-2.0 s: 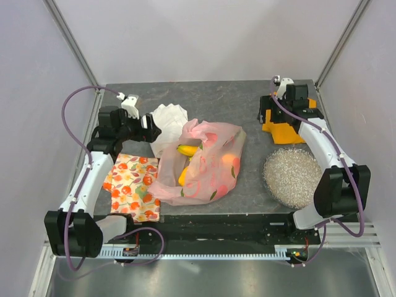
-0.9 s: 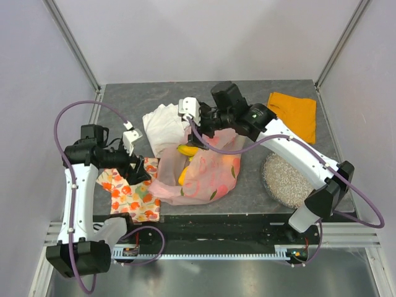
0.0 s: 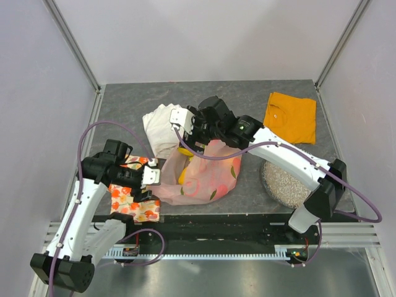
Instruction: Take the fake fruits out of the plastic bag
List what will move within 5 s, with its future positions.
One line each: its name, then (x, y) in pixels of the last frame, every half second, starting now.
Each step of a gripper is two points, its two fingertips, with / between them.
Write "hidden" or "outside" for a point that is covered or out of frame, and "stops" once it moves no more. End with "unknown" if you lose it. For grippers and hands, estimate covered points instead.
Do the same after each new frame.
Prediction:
pink plastic bag: (199, 165) (211, 144) (227, 102) (217, 107) (220, 118) (221, 118) (221, 118) (220, 116) (218, 113) stops
speckled round plate: (295, 178) (295, 178) (295, 178) (295, 178) (295, 178) (295, 178) (295, 178) (295, 178) (296, 178) (298, 179) (258, 178)
yellow banana bunch: (193, 152) (201, 142) hidden hidden (220, 109) (221, 109) hidden hidden hidden hidden hidden
small green watermelon: hidden hidden hidden (240, 110) (245, 124) (246, 123) (246, 123) (246, 123) (244, 123) stops
dark red grapes: hidden hidden hidden (232, 108) (232, 117) (233, 115) (234, 114) (234, 114) hidden hidden hidden
robot's left gripper: (161, 180)/(159, 198) (170, 151)/(170, 151) (193, 61)/(193, 61) (184, 111)/(184, 111) (182, 121)/(187, 138) (172, 94)/(186, 108) (237, 162)/(241, 173) (256, 176)/(268, 175) (259, 187)/(267, 186) (269, 186)/(269, 186) (231, 180)/(231, 180)
robot's right gripper: (188, 145)/(192, 124) (218, 93)/(218, 93) (246, 44)/(246, 44) (254, 90)/(254, 90) (260, 105)/(271, 99) (283, 150)/(294, 138) (300, 139)/(315, 134) (314, 118)/(333, 116) (311, 121)/(330, 119) (308, 121)/(326, 120) (303, 119)/(321, 117)

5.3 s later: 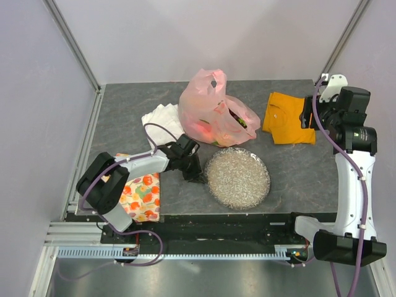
pink plastic bag: (218, 111) (218, 111) (218, 111) (218, 111) (218, 111) (218, 111) (220, 106) (224, 99) (221, 110) (216, 121) (215, 122)
robot's left gripper: (207, 182)/(207, 182) (208, 180)/(208, 180) (204, 181)/(214, 175) (197, 172)/(210, 167) (194, 75)/(211, 83) (209, 82)/(223, 84) (218, 70)/(218, 70) (203, 56)/(203, 56) (184, 105)/(184, 105) (181, 138)/(181, 138) (182, 133)/(182, 133)
robot's right gripper: (301, 116)/(318, 115) (299, 117)/(316, 116) (298, 118)/(315, 117) (294, 115)/(311, 113) (243, 114)/(257, 103) (242, 121)/(255, 111) (251, 100)/(251, 100) (264, 48)/(264, 48) (272, 85)/(272, 85) (243, 81)/(252, 71) (234, 133)/(237, 130)

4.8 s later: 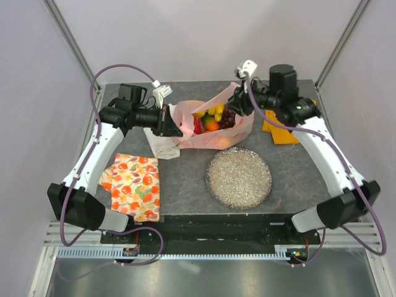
yellow banana bunch: (216, 111) (216, 111) (216, 111) (216, 112) (216, 113) (216, 113) (218, 113) (222, 151) (224, 174) (225, 173) (227, 175)
robot's left gripper: (183, 134)/(183, 134) (182, 138)/(182, 138) (181, 134)/(184, 135) (181, 131)/(185, 132) (181, 130)/(184, 130) (181, 126)/(184, 127) (178, 105)/(182, 107) (168, 106)/(172, 109) (158, 114)/(162, 117) stops
robot's right gripper: (225, 105)/(229, 100) (243, 146)/(246, 142) (216, 124)/(229, 117) (212, 109)/(225, 106) (214, 114)/(223, 113) (219, 112)/(220, 112) (231, 123)/(232, 121) (244, 176)/(244, 173) (241, 187)/(242, 185) (234, 187)/(235, 182) (226, 192)/(230, 176)

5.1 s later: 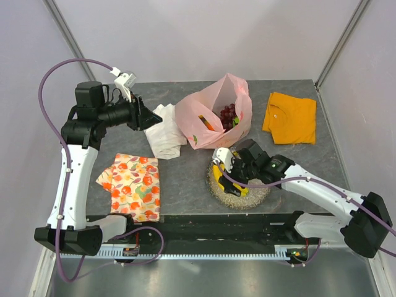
yellow banana bunch: (228, 175) (228, 176) (221, 173) (219, 177) stops
robot's left gripper: (157, 116)/(162, 118) (157, 117)/(161, 119) (154, 120)/(159, 122) (153, 119)/(158, 122) (158, 112)/(164, 115) (198, 124)/(202, 141) (215, 127)/(215, 141) (212, 134)/(212, 134) (178, 122)/(178, 122) (180, 137)/(180, 137) (182, 139)/(182, 139)
robot's right gripper: (225, 191)/(230, 175) (224, 178)/(235, 169) (218, 173)/(223, 171) (213, 174)/(222, 170) (209, 166)/(221, 155) (226, 129)/(238, 120) (235, 118)/(245, 116) (228, 101)/(235, 99) (222, 124)/(228, 124) (222, 135)/(228, 132) (218, 137)/(220, 135)

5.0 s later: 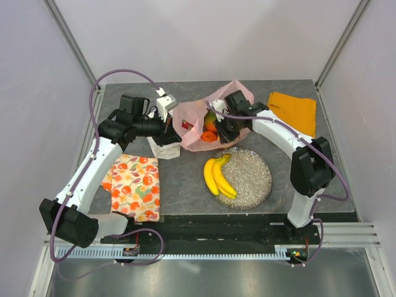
pink plastic bag: (213, 119) (214, 121) (214, 120) (214, 119) (215, 118) (215, 116) (217, 117) (218, 118) (218, 122) stops
robot's left gripper: (182, 139)/(182, 139) (179, 139)/(179, 139) (175, 137)/(175, 137) (175, 138)/(175, 138) (176, 137)/(176, 137) (175, 126)/(175, 126) (188, 116)/(195, 126) (207, 119)/(207, 119) (183, 140)/(183, 140) (187, 140)/(187, 140) (187, 140)/(187, 140)
robot's right gripper: (221, 142)/(223, 140) (216, 132)/(221, 126) (208, 131)/(221, 123) (204, 129)/(218, 123) (214, 121)/(220, 118) (231, 122)/(236, 118) (225, 126)/(232, 119) (226, 123)/(235, 119) (229, 155)/(237, 151) (217, 130)/(225, 124) (218, 139)/(229, 131)

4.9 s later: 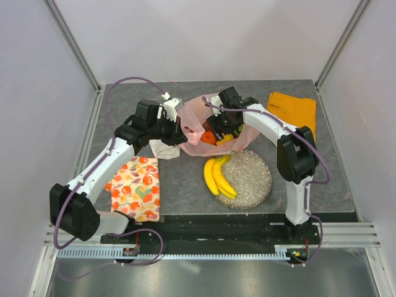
small green watermelon: (238, 129) (239, 128) (240, 127) (239, 129) (239, 150) (239, 163) (244, 158) (250, 156) (246, 157) (242, 159) (242, 159)
robot's left gripper: (187, 139)/(187, 139) (189, 140)/(189, 140) (190, 140)/(190, 140) (192, 139)/(192, 139) (192, 134)/(192, 134) (192, 132)/(192, 132) (191, 132)/(191, 132) (190, 136)/(190, 136) (186, 134)/(186, 134) stops
robot's right gripper: (217, 140)/(227, 132) (229, 130)/(242, 120) (237, 127)/(249, 117) (233, 124)/(243, 115) (226, 133)/(232, 120) (236, 165)/(239, 152) (234, 163)/(240, 145) (218, 126)/(223, 109) (229, 154)/(233, 144) (217, 137)/(224, 124) (218, 131)/(228, 119)

